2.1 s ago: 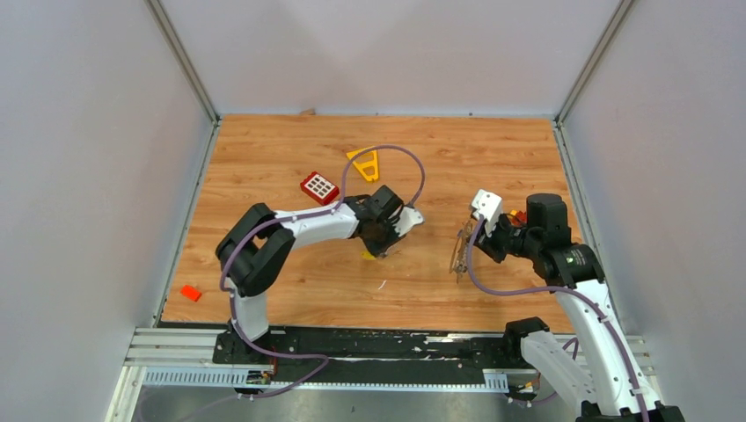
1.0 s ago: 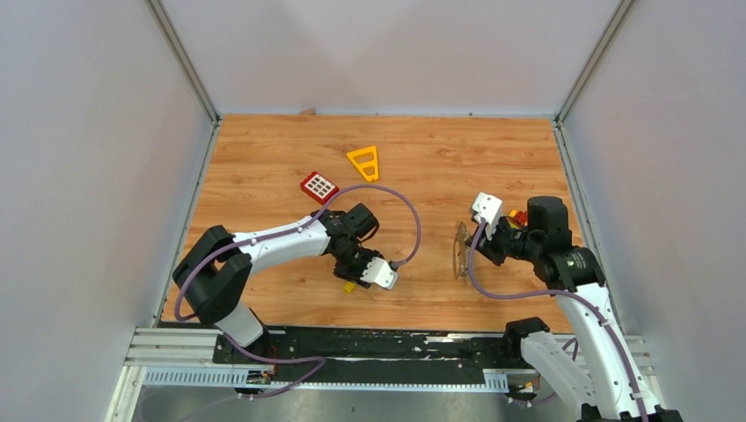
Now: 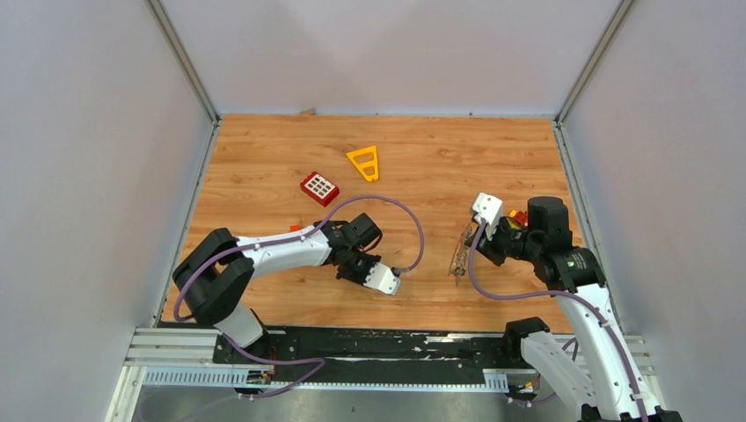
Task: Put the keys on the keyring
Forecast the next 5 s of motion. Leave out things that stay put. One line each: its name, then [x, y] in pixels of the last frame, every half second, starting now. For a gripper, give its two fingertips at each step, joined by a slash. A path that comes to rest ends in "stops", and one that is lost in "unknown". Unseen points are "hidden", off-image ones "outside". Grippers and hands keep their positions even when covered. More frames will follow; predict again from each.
robot's left gripper: [360, 278]/[360, 278] [363, 277]/[363, 277] [366, 263]/[360, 275] [362, 261]/[359, 270] [360, 267]/[360, 267] [360, 270]/[360, 270] [359, 275]/[359, 275] [353, 274]/[352, 280] [353, 269]/[352, 278] [352, 269]/[351, 282] [352, 275]/[352, 279]

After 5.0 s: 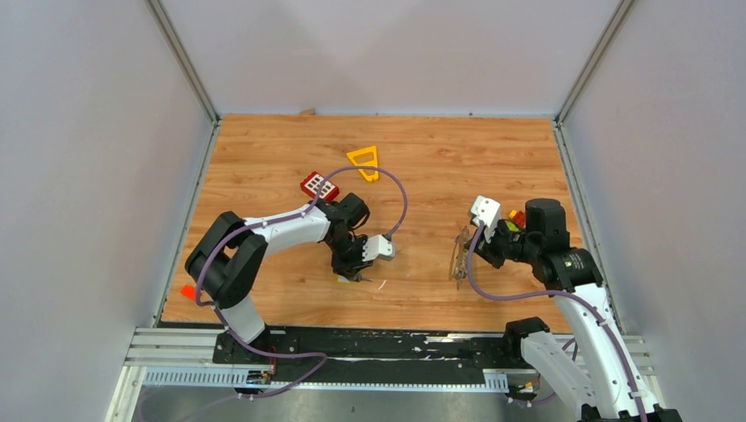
key with yellow tag: [352, 280] [351, 283] [353, 283] [355, 282] [356, 282] [358, 283] [359, 283] [362, 272] [374, 240] [382, 229] [392, 232]
large metal keyring with keys: [460, 255] [460, 255] [460, 255] [460, 255] [460, 255] [460, 255] [460, 256] [457, 253] [450, 243] [431, 239] [411, 241]
robot's left gripper: [352, 276]/[352, 279] [351, 281]/[351, 281] [354, 277]/[354, 277] [355, 278]/[355, 278] [356, 280]/[356, 280] [356, 281]/[356, 281] [357, 281]/[357, 281] [361, 269]/[361, 269] [375, 231]/[375, 231] [380, 226]/[380, 226] [390, 226]/[390, 226]
robot's right gripper: [465, 245]/[466, 244] [465, 245]/[466, 244] [465, 245]/[466, 244] [465, 245]/[466, 244] [465, 246]/[466, 245] [465, 246]/[466, 245] [465, 246]/[466, 245] [461, 246]/[462, 245] [457, 230]/[457, 229] [432, 226]/[433, 225] [414, 230]/[415, 229]

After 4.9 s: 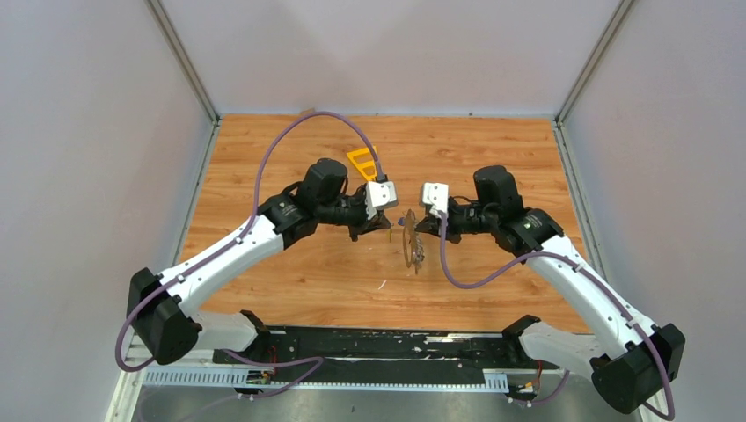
key with yellow tag: [392, 232] [396, 234] [401, 241] [403, 242] stops
robot's left gripper: [390, 226]/[390, 226] [394, 228]/[394, 228] [400, 233]/[400, 233] [404, 234]/[404, 234] [406, 231]/[406, 231] [407, 225]/[407, 225] [401, 230]/[401, 230] [396, 234]/[396, 234] [401, 234]/[401, 234] [407, 231]/[407, 231] [406, 230]/[406, 230]

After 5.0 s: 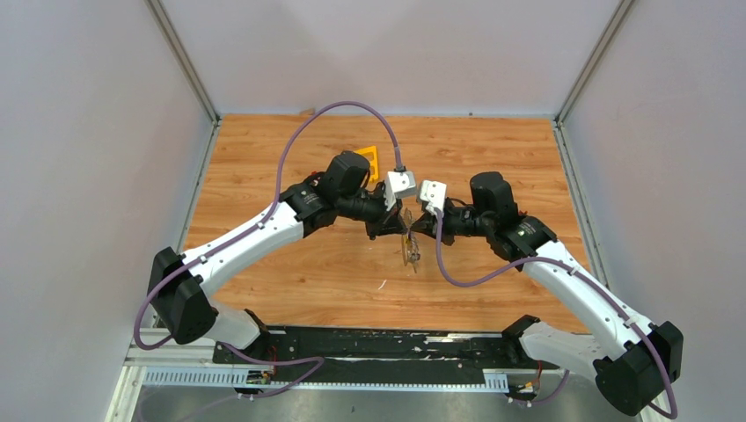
robot's left gripper: [406, 230]/[406, 230] [405, 229]/[405, 229] [405, 228]/[405, 228] [404, 227]/[404, 227] [404, 227]/[404, 227] [403, 232]/[403, 232] [404, 235]/[404, 235] [394, 221]/[395, 240] [401, 224]/[398, 246] [404, 233]/[403, 241] [406, 238]/[405, 239]

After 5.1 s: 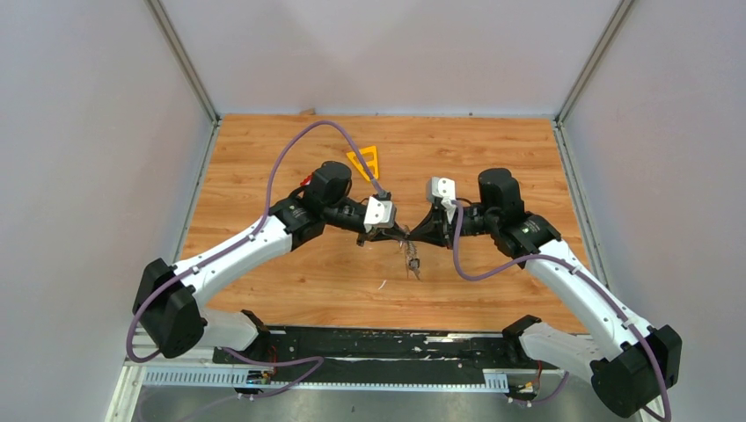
large metal keyring with keys: [410, 251] [405, 251] [402, 252] [399, 255] stops

